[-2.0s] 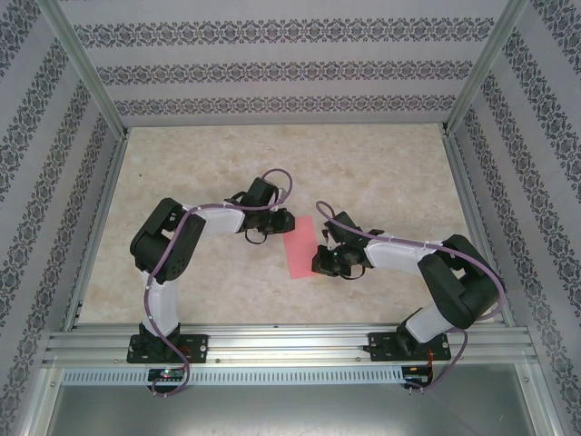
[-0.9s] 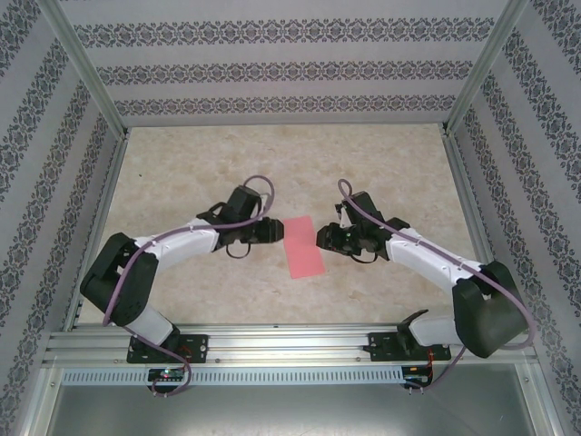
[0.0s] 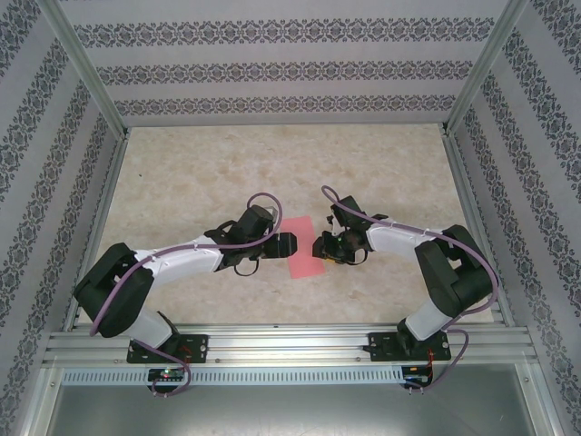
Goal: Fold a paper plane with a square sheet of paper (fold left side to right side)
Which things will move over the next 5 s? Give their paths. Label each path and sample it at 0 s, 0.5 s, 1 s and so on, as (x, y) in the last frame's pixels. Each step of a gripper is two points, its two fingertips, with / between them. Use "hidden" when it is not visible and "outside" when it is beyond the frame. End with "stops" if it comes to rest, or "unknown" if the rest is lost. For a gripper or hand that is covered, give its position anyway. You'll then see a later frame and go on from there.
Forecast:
robot's left gripper: (271, 246)/(293, 245) (270, 246)/(292, 245) (267, 247)/(289, 246) (269, 253)/(290, 257) (290, 261)/(310, 274) (307, 257)/(327, 274) (307, 256)/(323, 271) (310, 259)/(330, 281) (310, 257)/(327, 276) (312, 263)/(322, 275) (318, 266)/(319, 268)
robot's right gripper: (314, 256)/(323, 259) (311, 255)/(318, 258) (307, 248)/(315, 252) (306, 241)/(314, 246) (307, 233)/(310, 236) (308, 236)/(309, 237) stops

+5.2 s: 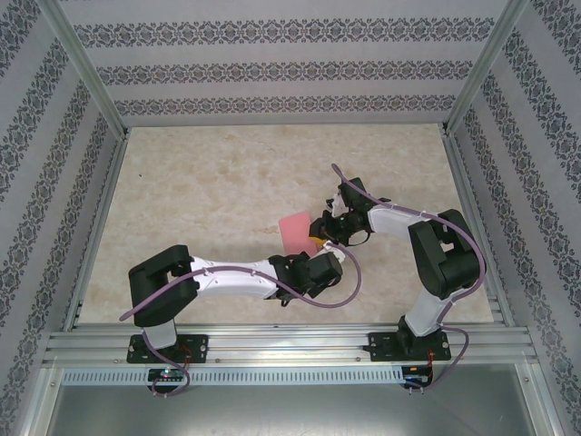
robot's left gripper: (316, 267)/(317, 268) (302, 257)/(323, 276) (304, 255)/(327, 276) (305, 255)/(326, 274) (310, 261)/(318, 268) (314, 264)/(314, 265) (310, 263)/(310, 263) (302, 259)/(303, 259) (304, 257)/(305, 257) (296, 253)/(296, 254) (292, 250)/(293, 250)
robot's right gripper: (308, 238)/(312, 240) (308, 237)/(311, 239) (307, 236)/(310, 238) (305, 235)/(308, 237) (306, 235)/(308, 237) (305, 236)/(307, 238) (308, 219)/(318, 227) (326, 237)/(332, 243) (321, 252)/(325, 255) (316, 264)/(319, 266) (318, 267)/(321, 269)

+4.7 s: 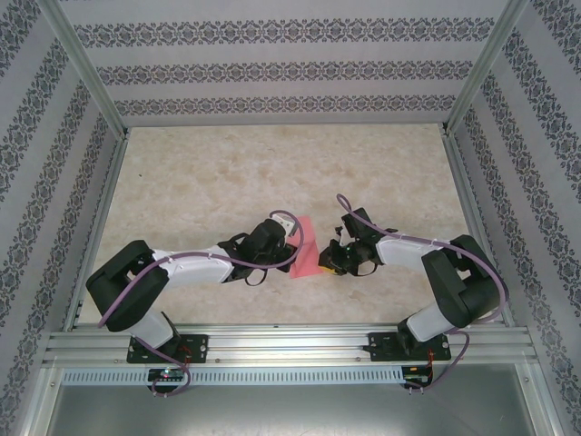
robot's right gripper: (318, 266)/(321, 268) (318, 267)/(321, 269) (318, 267)/(321, 269) (318, 267)/(321, 269) (318, 267)/(321, 269) (318, 267)/(321, 269) (318, 267)/(321, 269) (312, 254)/(315, 256) (299, 247)/(302, 249) (297, 249)/(300, 251) (299, 252)/(301, 254)

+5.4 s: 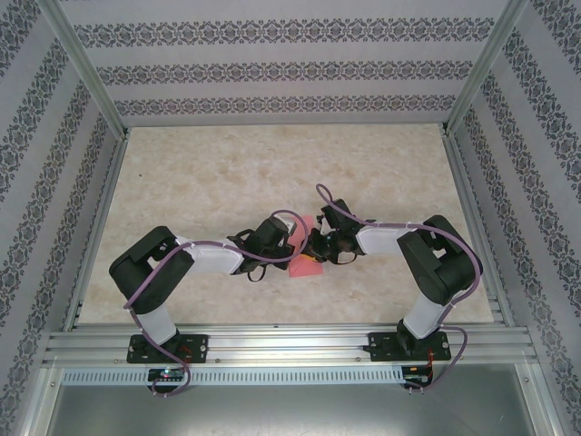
robot's left gripper: (288, 251)/(288, 251) (284, 240)/(293, 243) (292, 264)/(298, 265) (296, 268)/(302, 269) (293, 272)/(299, 272) stops
robot's right gripper: (300, 254)/(303, 256) (300, 254)/(303, 256) (300, 254)/(303, 256) (300, 254)/(303, 256) (300, 254)/(303, 256) (302, 254)/(303, 255) (299, 261)/(299, 261) (300, 262)/(300, 262) (308, 253)/(309, 253) (317, 243)/(318, 244) (311, 241)/(312, 241)

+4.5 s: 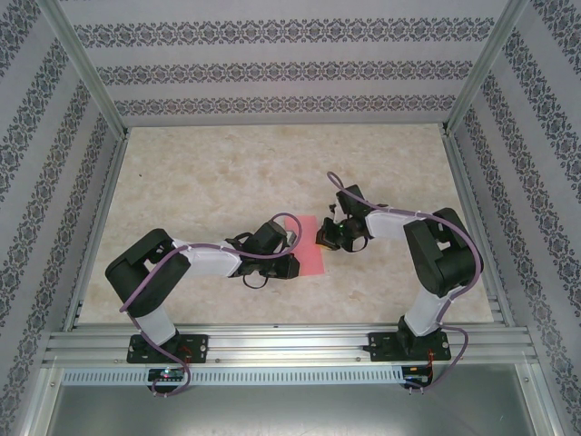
robot's left gripper: (294, 272)/(297, 272) (294, 272)/(297, 272) (292, 273)/(296, 273) (283, 281)/(286, 282) (294, 271)/(297, 271) (293, 274)/(297, 274) (293, 274)/(296, 274) (293, 274)/(296, 274) (293, 274)/(296, 274) (291, 272)/(299, 273) (276, 251)/(292, 249)
robot's right gripper: (317, 244)/(317, 244) (311, 240)/(312, 241) (306, 251)/(307, 251) (306, 251)/(307, 251) (306, 251)/(307, 251) (305, 248)/(306, 249) (300, 263)/(301, 263) (298, 265)/(299, 265) (302, 260)/(303, 260) (318, 239)/(322, 241) (321, 237)/(331, 243)

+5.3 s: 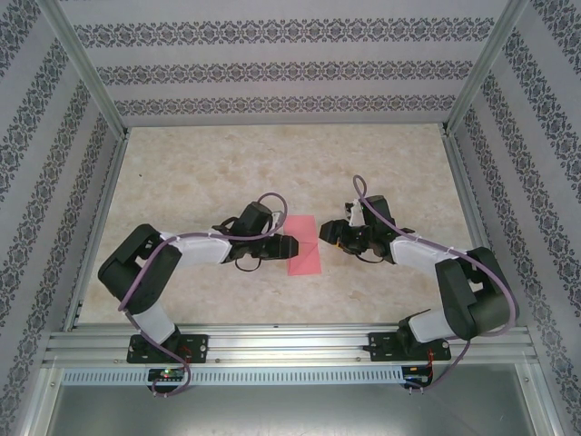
pink folded paper: (302, 244) (302, 244) (301, 243) (302, 239) (304, 211) (298, 186) (294, 183) (287, 196) (277, 218) (277, 238) (277, 243)
robot's left gripper: (284, 252)/(297, 251) (290, 247)/(292, 246) (288, 247)/(290, 246) (276, 245)/(289, 242) (264, 229)/(282, 220) (282, 214)/(289, 205) (286, 207)/(288, 204) (286, 207)/(286, 207) (268, 239)/(269, 239) (271, 253)/(281, 258) (268, 235)/(291, 237)
robot's right gripper: (317, 235)/(327, 241) (310, 242)/(319, 248) (302, 245)/(311, 251) (300, 243)/(302, 245) (309, 210)/(309, 210) (298, 189)/(298, 189) (296, 187)/(296, 187) (312, 186)/(317, 190) (366, 209)/(379, 218) (375, 219)/(388, 229) (330, 233)/(342, 239)

